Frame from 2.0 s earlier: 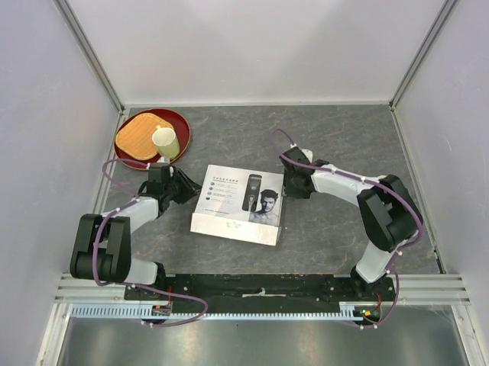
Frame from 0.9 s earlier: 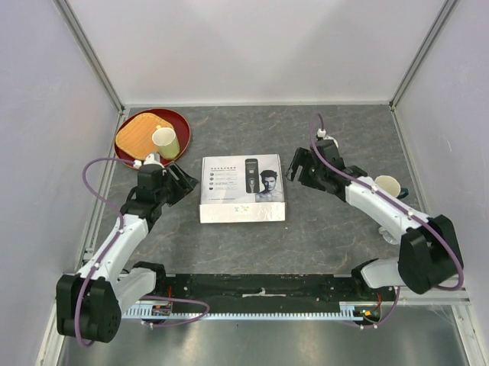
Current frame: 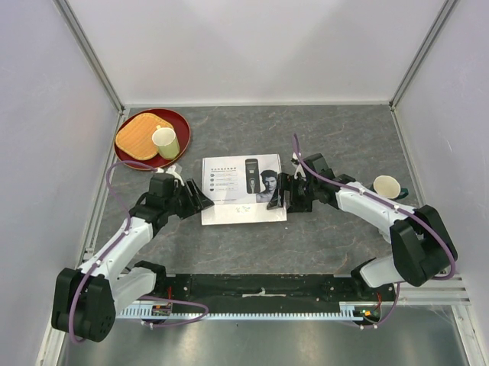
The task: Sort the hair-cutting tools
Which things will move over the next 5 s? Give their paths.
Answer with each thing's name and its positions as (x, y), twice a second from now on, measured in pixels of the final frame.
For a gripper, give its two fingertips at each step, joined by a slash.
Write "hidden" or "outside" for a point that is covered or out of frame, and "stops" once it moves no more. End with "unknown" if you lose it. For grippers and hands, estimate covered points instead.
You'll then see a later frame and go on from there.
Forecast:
robot's left gripper: (201, 209)/(213, 203) (202, 210)/(213, 205) (202, 215)/(213, 209) (202, 215)/(213, 210) (203, 215)/(211, 211) (203, 216)/(211, 212) (203, 217)/(211, 213) (199, 217)/(208, 213) (200, 218)/(206, 215) (204, 169)/(213, 164) (227, 137)/(235, 133)
robot's right gripper: (268, 208)/(287, 211) (269, 209)/(286, 213) (269, 210)/(286, 214) (269, 211)/(286, 215) (271, 211)/(285, 215) (273, 213)/(287, 216) (276, 216)/(287, 218) (277, 215)/(289, 218) (271, 206)/(285, 206) (262, 213)/(274, 211) (259, 225)/(270, 223)

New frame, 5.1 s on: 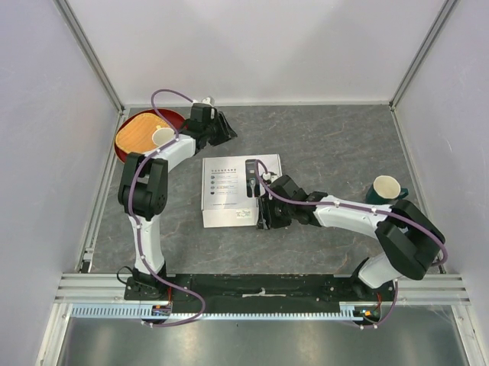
robot's left gripper: (229, 139)/(237, 136) (234, 162)/(240, 161) (218, 174)/(223, 173) (211, 188)/(215, 186) (214, 201)/(218, 199) (210, 195)/(215, 192) (214, 187)/(219, 184) (213, 186)/(220, 182) (204, 193)/(213, 186) (215, 212)/(225, 208) (218, 212)/(227, 207)
robot's right gripper: (257, 228)/(268, 226) (263, 223)/(273, 222) (272, 214)/(282, 214) (270, 203)/(280, 204) (276, 178)/(286, 181) (273, 163)/(274, 164) (271, 166)/(271, 166) (273, 166)/(274, 166) (294, 173)/(299, 174) (289, 206)/(293, 207) (278, 213)/(280, 213)

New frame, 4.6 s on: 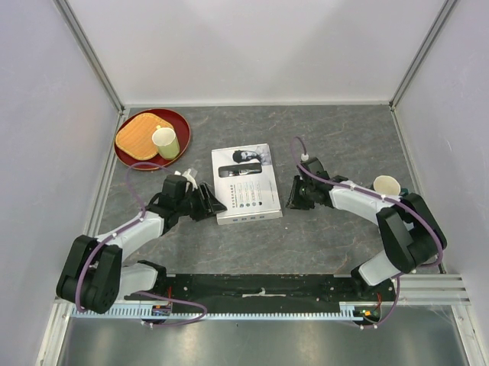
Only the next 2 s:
robot's left gripper: (216, 212)/(226, 208) (219, 211)/(227, 207) (209, 210)/(223, 203) (183, 197)/(204, 189) (171, 193)/(196, 185)
robot's right gripper: (287, 206)/(290, 207) (278, 213)/(280, 213) (283, 210)/(288, 211) (309, 181)/(335, 185) (328, 168)/(357, 173)

